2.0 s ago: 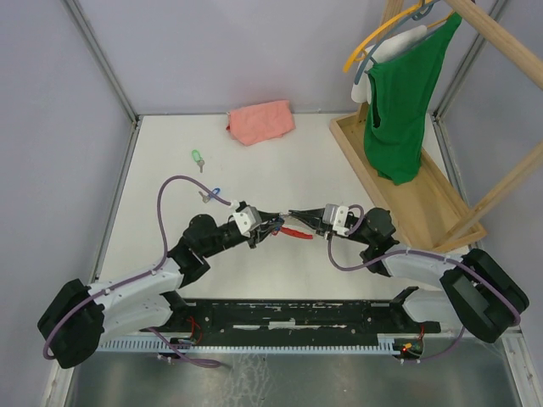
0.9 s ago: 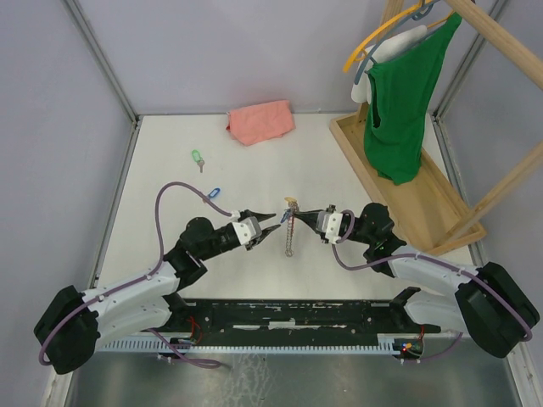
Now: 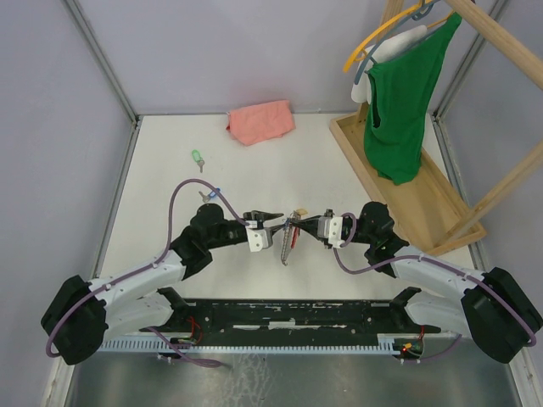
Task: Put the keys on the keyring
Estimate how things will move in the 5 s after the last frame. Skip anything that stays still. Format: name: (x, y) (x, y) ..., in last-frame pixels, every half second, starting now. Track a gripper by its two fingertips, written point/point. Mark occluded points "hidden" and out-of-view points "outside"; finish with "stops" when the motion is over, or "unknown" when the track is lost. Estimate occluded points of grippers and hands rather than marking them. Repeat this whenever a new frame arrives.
red-handled metal keyring with tagged keys: (290, 237) (290, 238) (288, 237) (285, 250) (286, 255) (286, 256) (289, 251) (293, 253) stops
robot's left gripper: (284, 216)/(285, 224) (286, 222)/(286, 224) (284, 221)/(284, 221) (284, 230)/(284, 230) (288, 237)/(288, 237) (287, 236)/(287, 236) (285, 240)/(285, 241) (273, 226)/(279, 238) (254, 229)/(266, 234) (257, 243)/(264, 244) (266, 243)/(270, 243)
robot's right gripper: (290, 222)/(290, 222) (290, 222)/(290, 222) (288, 220)/(288, 220) (292, 229)/(292, 229) (295, 238)/(295, 238) (295, 235)/(295, 235) (293, 229)/(293, 229) (294, 226)/(294, 226) (288, 232)/(289, 227) (289, 242)/(290, 236) (289, 243)/(291, 237)

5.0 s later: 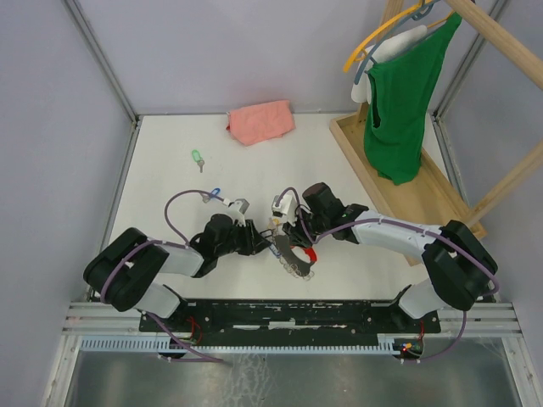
robot's left gripper: (265, 243)/(270, 243) (275, 237)/(278, 238) (275, 235)/(279, 236) (263, 248)/(267, 248) (258, 251)/(262, 251) (263, 251)/(266, 251) (269, 249)/(272, 249) (269, 248)/(272, 248) (267, 233)/(273, 236) (274, 230)/(279, 240) (276, 225)/(279, 236)
robot's right gripper: (289, 243)/(291, 237) (288, 244)/(290, 236) (290, 242)/(300, 218) (281, 244)/(288, 222) (279, 243)/(283, 232) (279, 240)/(281, 234) (279, 242)/(282, 237) (280, 241)/(280, 241) (284, 234)/(284, 234) (287, 227)/(287, 227) (287, 227)/(287, 227)

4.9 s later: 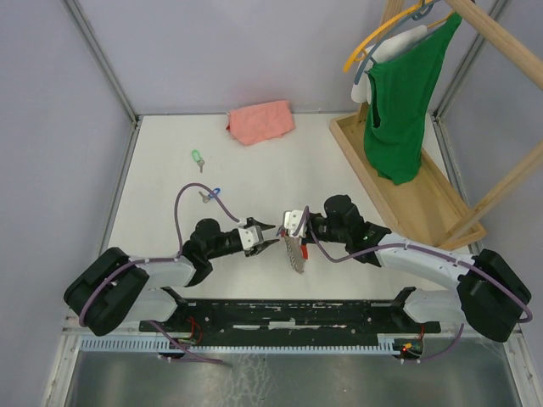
red-handled metal keyring with tagged keys: (296, 249) (296, 249) (294, 249) (293, 250) (288, 252) (283, 253) (281, 251) (282, 242) (284, 235) (287, 233) (288, 234)
robot's left gripper: (276, 227)/(279, 239) (277, 224)/(279, 235) (280, 225)/(281, 236) (280, 226)/(280, 226) (283, 227)/(283, 227) (283, 227)/(283, 227) (282, 226)/(282, 226) (276, 220)/(276, 220) (276, 227)/(276, 227) (280, 229)/(281, 230) (271, 226)/(280, 237)
robot's right gripper: (287, 227)/(287, 227) (287, 228)/(287, 228) (286, 228)/(286, 228) (285, 228)/(285, 228) (285, 231)/(286, 227) (285, 234)/(285, 228) (282, 229)/(282, 228) (284, 222)/(284, 222) (285, 219)/(285, 219) (288, 217)/(288, 217) (293, 208)/(293, 208)

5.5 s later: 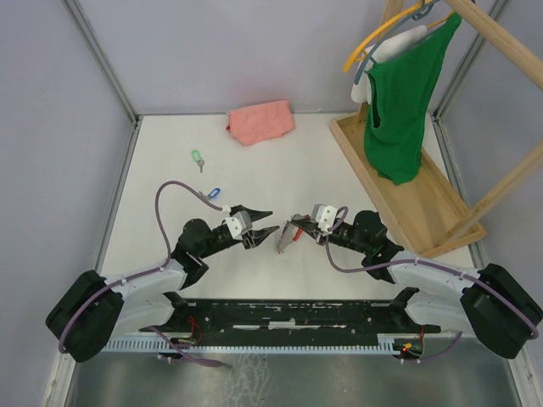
red-handled metal keyring with tagged keys: (290, 234) (291, 238) (291, 243) (288, 242) (284, 245) (286, 248) (288, 250) (286, 245) (285, 242) (289, 240) (296, 234)
robot's left gripper: (273, 213)/(279, 225) (282, 221)/(284, 231) (285, 224)/(286, 230) (287, 230)/(287, 230) (284, 229)/(284, 229) (286, 232)/(286, 232) (285, 233)/(285, 234) (277, 225)/(280, 236) (281, 230)/(281, 232) (283, 231)/(283, 231) (286, 226)/(286, 226)
robot's right gripper: (292, 221)/(292, 221) (290, 225)/(290, 225) (290, 226)/(290, 226) (289, 227)/(289, 227) (288, 230)/(289, 224) (287, 233)/(287, 227) (287, 232)/(287, 232) (287, 228)/(287, 228) (286, 227)/(286, 227) (286, 225)/(286, 225) (283, 216)/(283, 216)

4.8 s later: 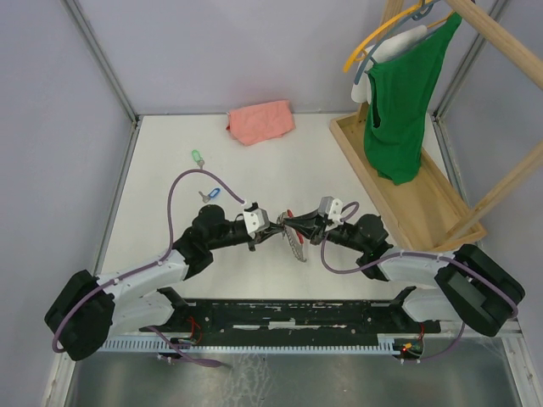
red-handled metal keyring with tagged keys: (294, 237) (299, 228) (298, 232) (296, 239) (294, 239) (291, 237) (288, 235) (283, 237) (278, 236) (273, 235) (272, 236)
robot's right gripper: (284, 218)/(284, 218) (283, 212)/(283, 212) (287, 218)/(287, 218) (290, 228)/(290, 228) (287, 220)/(287, 220) (284, 219)/(284, 219) (283, 219)/(283, 219) (284, 220)/(284, 220) (292, 222)/(294, 214) (289, 232)/(290, 224) (285, 227)/(285, 224)

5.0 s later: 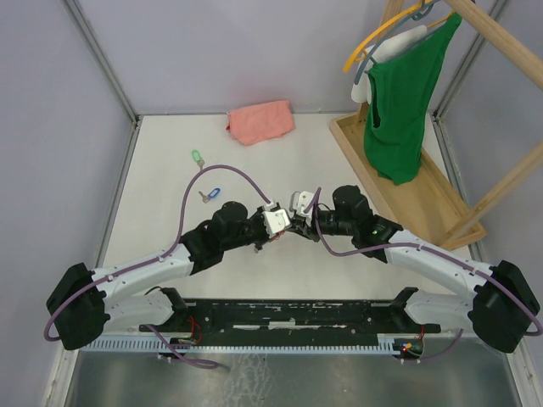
red-handled metal keyring with tagged keys: (272, 236) (272, 236) (279, 236) (290, 236) (292, 239) (294, 237) (294, 233) (286, 227) (295, 230) (302, 232) (294, 228)
robot's left gripper: (285, 226)/(285, 226) (285, 226)/(285, 226) (280, 221)/(283, 228) (279, 218)/(284, 228) (283, 223)/(285, 227) (287, 226)/(287, 226) (285, 219)/(285, 219) (280, 214)/(284, 217) (235, 211)/(258, 220) (207, 215)/(234, 217) (201, 218)/(228, 217)
robot's right gripper: (285, 227)/(285, 224) (287, 226)/(287, 226) (290, 225)/(290, 225) (289, 222)/(289, 222) (289, 222)/(289, 222) (288, 221)/(288, 221) (284, 213)/(284, 213) (279, 206)/(279, 206) (298, 209)/(298, 209) (290, 204)/(290, 204) (281, 201)/(298, 189)

